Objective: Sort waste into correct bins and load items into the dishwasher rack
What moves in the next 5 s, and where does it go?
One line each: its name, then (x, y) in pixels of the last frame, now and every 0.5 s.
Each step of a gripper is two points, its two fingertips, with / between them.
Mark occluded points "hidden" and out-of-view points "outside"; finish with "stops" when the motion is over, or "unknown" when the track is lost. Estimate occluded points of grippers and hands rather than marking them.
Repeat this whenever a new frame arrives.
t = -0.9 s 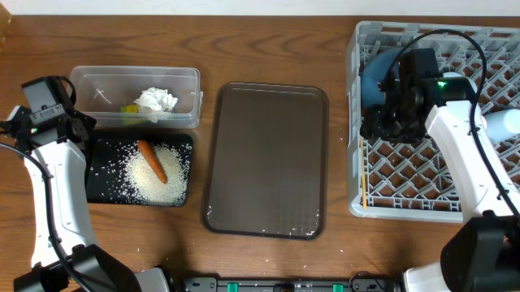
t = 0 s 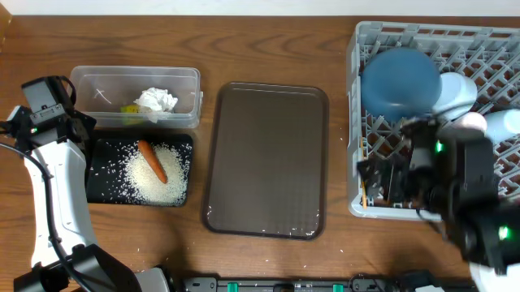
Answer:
robot's left gripper: (49, 167)/(71, 129) (49, 167)/(71, 129) (49, 167)/(71, 129) (49, 167)/(71, 129) (49, 167)/(71, 129) (49, 167)/(71, 129) (49, 167)/(71, 130) (49, 167)/(71, 130) (64, 178)/(91, 142) (114, 151)/(150, 126) (131, 175)/(169, 159)
robot's right gripper: (357, 166)/(399, 165) (357, 185)/(399, 185) (349, 163)/(390, 156) (343, 171)/(381, 156) (362, 171)/(402, 162) (377, 167)/(420, 164) stops

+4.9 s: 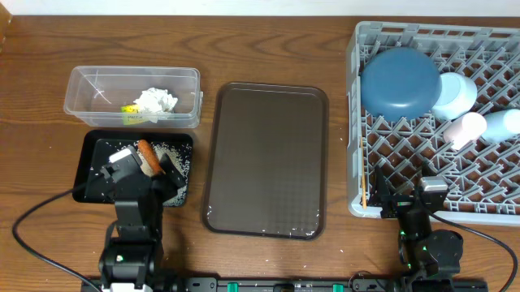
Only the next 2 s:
robot's left gripper: (129, 175)/(166, 157) (135, 174)/(174, 164) stops

